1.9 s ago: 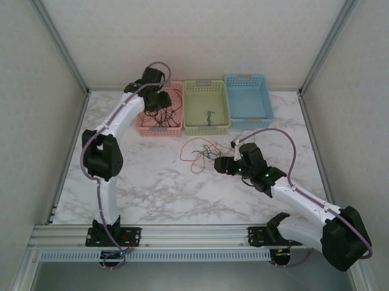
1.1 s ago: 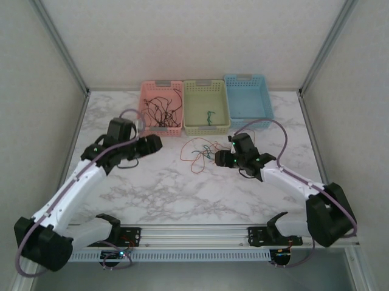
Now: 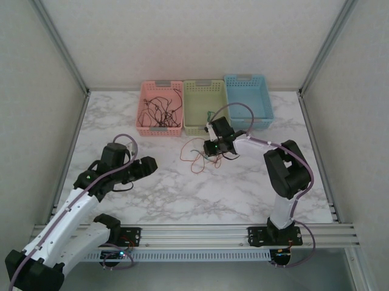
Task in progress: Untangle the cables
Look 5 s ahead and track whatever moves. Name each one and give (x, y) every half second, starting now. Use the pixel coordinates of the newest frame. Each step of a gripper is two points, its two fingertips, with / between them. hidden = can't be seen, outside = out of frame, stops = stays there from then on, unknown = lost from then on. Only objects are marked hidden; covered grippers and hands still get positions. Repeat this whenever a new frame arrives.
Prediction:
short red cable: (199, 153) (201, 166) (202, 173) (203, 173) (202, 171) (184, 165) (150, 158) (145, 169) (174, 158) (183, 152) (183, 154)
long red cable: (217, 154) (216, 166) (216, 173) (216, 173) (216, 174) (219, 174) (222, 172) stops
green cable: (206, 154) (206, 161) (206, 165) (206, 165) (208, 165) (220, 161) (239, 159) (243, 159) (242, 165) (241, 170) (241, 172)
left gripper: (153, 159)/(156, 168) (172, 162)/(174, 172) (190, 164)/(191, 174) (200, 165)/(199, 174) (196, 167)/(195, 172) (166, 160)/(166, 162) (130, 154)/(130, 156) (141, 156)/(142, 158) (166, 142)/(166, 144) (181, 131)/(181, 133) (186, 130)/(186, 132)
right gripper: (207, 152)/(206, 149) (209, 159)/(209, 157) (211, 163)/(211, 162) (210, 163)/(210, 161) (212, 162)/(212, 160) (225, 159)/(225, 158) (243, 158)/(244, 156) (247, 158)/(247, 156) (245, 164)/(248, 157) (229, 159)/(233, 151) (199, 162)/(204, 149)

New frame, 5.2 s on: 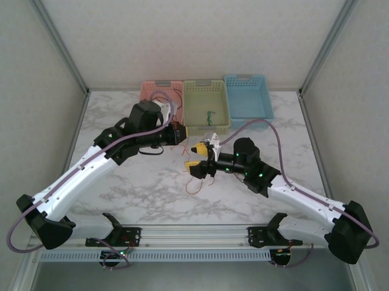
short red cable: (182, 155) (182, 158) (208, 139) (226, 123) (236, 109) (239, 106) stops
long red cable: (224, 172) (224, 172) (224, 172) (224, 172) (224, 172) (224, 172) (224, 172) (224, 172) (223, 172) (218, 172) (197, 166)
left gripper: (187, 130)/(187, 132) (188, 130)/(188, 132) (172, 128)/(175, 138) (162, 133)/(166, 146) (156, 146)/(159, 159) (157, 153)/(159, 165) (174, 160)/(175, 172) (195, 169)/(194, 180) (202, 174)/(201, 183) (188, 174)/(188, 176) (147, 158)/(147, 160)
right gripper: (185, 165)/(192, 149) (185, 153)/(187, 148) (209, 122)/(210, 119) (225, 104)/(225, 101) (232, 96)/(233, 94) (243, 97)/(247, 89) (241, 121)/(246, 111) (236, 150)/(240, 140) (233, 162)/(236, 154) (238, 160)/(239, 158) (244, 157)/(245, 155)

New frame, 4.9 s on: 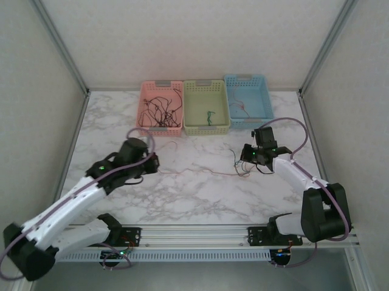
long red cable: (204, 168) (171, 158) (142, 158) (115, 157) (81, 179) (113, 178) (126, 178) (132, 179) (143, 176) (190, 161) (189, 180)
green cable: (240, 165) (256, 163) (269, 163) (271, 164) (275, 162) (248, 139) (222, 103) (213, 102) (210, 108) stops
left gripper: (158, 160)/(158, 162) (103, 149)/(104, 151) (49, 150)/(50, 151) (18, 150)/(20, 151) (16, 149)/(18, 150) (86, 143)/(88, 144) (117, 142)/(118, 143) (132, 145)/(133, 146) (153, 141)/(154, 143) (207, 123)/(207, 125) (187, 156)/(187, 159)
right gripper: (241, 158)/(242, 156) (254, 154)/(255, 153) (268, 153)/(268, 152) (274, 153)/(275, 151) (275, 152)/(277, 150) (253, 133)/(254, 132) (227, 99)/(228, 97) (214, 95)/(217, 89) (214, 107)/(218, 97) (235, 129)/(239, 119) (232, 145)/(235, 136)

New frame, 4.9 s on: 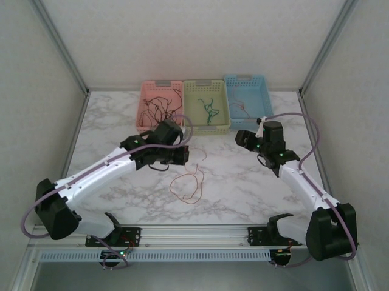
long red cable: (190, 179) (188, 183) (187, 185) (184, 184) (182, 184) (177, 185) (183, 175) (194, 158) (238, 113) (244, 105) (244, 105)
left gripper: (187, 153)/(187, 155) (185, 168)/(184, 175) (179, 173)/(178, 185) (167, 166)/(167, 177) (162, 163)/(162, 175) stops
right gripper: (236, 142)/(239, 132) (215, 159)/(216, 150) (199, 172)/(199, 162) (190, 176)/(190, 167) (184, 178)/(184, 169) (175, 179)/(174, 176) (181, 171)/(181, 168) (194, 153)/(194, 150) (232, 106)/(232, 104) (241, 95)/(242, 93) (240, 99)/(244, 91)

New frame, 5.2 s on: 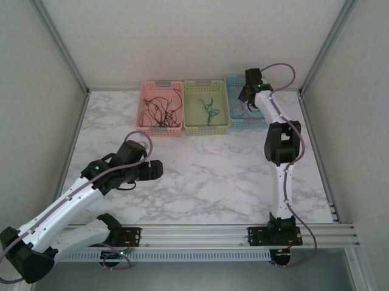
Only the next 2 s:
left gripper: (162, 163)/(162, 175) (135, 149)/(152, 158) (104, 150)/(136, 143) (92, 152)/(120, 143) (105, 148)/(131, 144)
right gripper: (240, 100)/(245, 90) (250, 105)/(256, 94) (258, 153)/(269, 144) (261, 156)/(286, 155) (259, 145)/(281, 147)

